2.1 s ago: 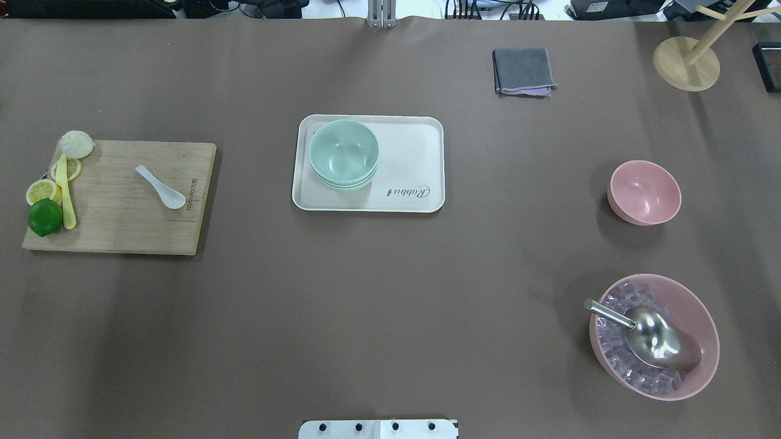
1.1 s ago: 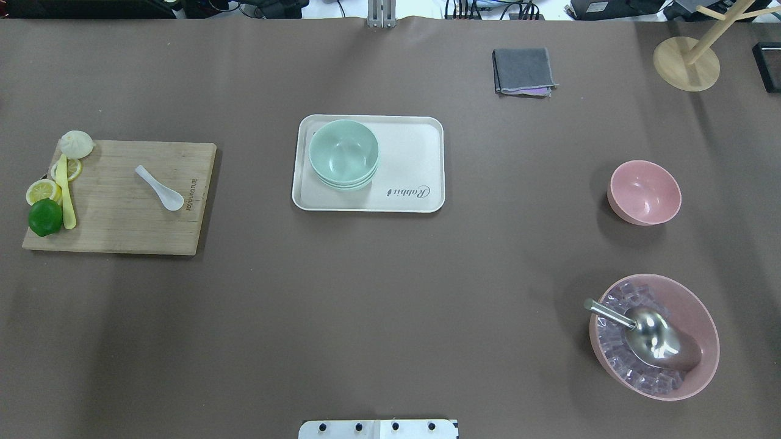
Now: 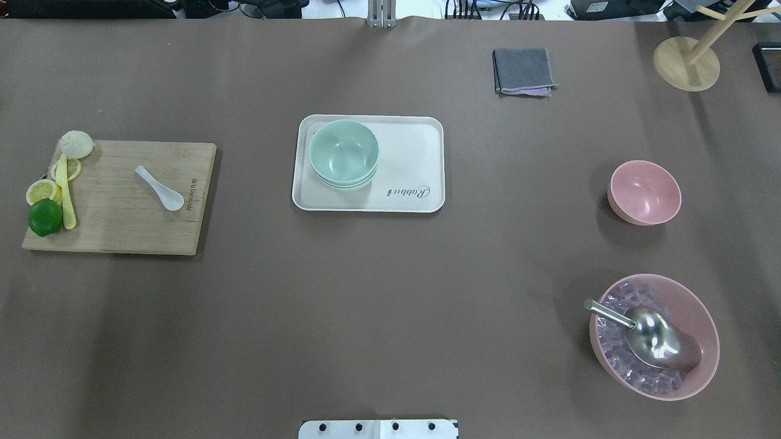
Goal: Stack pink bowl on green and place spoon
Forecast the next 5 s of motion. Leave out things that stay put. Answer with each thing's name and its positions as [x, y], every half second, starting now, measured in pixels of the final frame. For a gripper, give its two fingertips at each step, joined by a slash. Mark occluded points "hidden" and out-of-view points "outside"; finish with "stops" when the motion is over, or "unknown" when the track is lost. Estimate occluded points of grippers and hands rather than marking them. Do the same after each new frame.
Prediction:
small pink bowl: [644, 193] [644, 193] [644, 193] [644, 193] [644, 193] [644, 192] [637, 189] [552, 143] [420, 102] [369, 114] [327, 126]
robot's left gripper: outside outside outside outside outside outside outside outside/[21, 154] [48, 175]/[94, 157] [88, 188]/[132, 167] [108, 195]/[149, 171]
robot's right gripper: outside outside outside [693, 193]/[732, 186] [653, 185]/[692, 182] [658, 191]/[682, 190] [662, 189]/[663, 189] [578, 150]/[579, 150] [447, 118]/[449, 118] [372, 129]/[374, 130] [363, 144]/[365, 145]

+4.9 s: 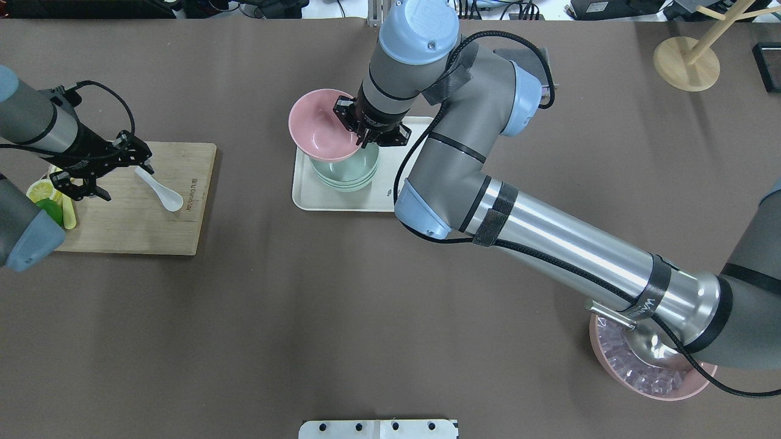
small pink bowl: [326, 124] [335, 132] [340, 136] [343, 145] stops
white ceramic spoon: [162, 189] [162, 189] [162, 191] [161, 195] [199, 174] [284, 151] [325, 147] [337, 148] [337, 147] [332, 145] [331, 144]
robot's left gripper: [106, 194]/[147, 170] [122, 194]/[158, 171] [135, 193]/[165, 174] [150, 190]/[160, 184] [191, 168]/[198, 164] [281, 145]/[287, 141] [324, 143]/[331, 138] [331, 143]/[337, 139] [314, 143]/[339, 130] [167, 152]/[214, 148] outside/[9, 161]
robot's right gripper: [362, 142]/[364, 143] [369, 149]/[371, 150] [372, 141]/[384, 147] [380, 112]/[419, 134] [440, 104]/[483, 127] [535, 112]/[579, 129] [611, 137]/[655, 145] [699, 154]/[745, 154] [725, 161]/[771, 160] [741, 160]/outside [760, 156]/outside

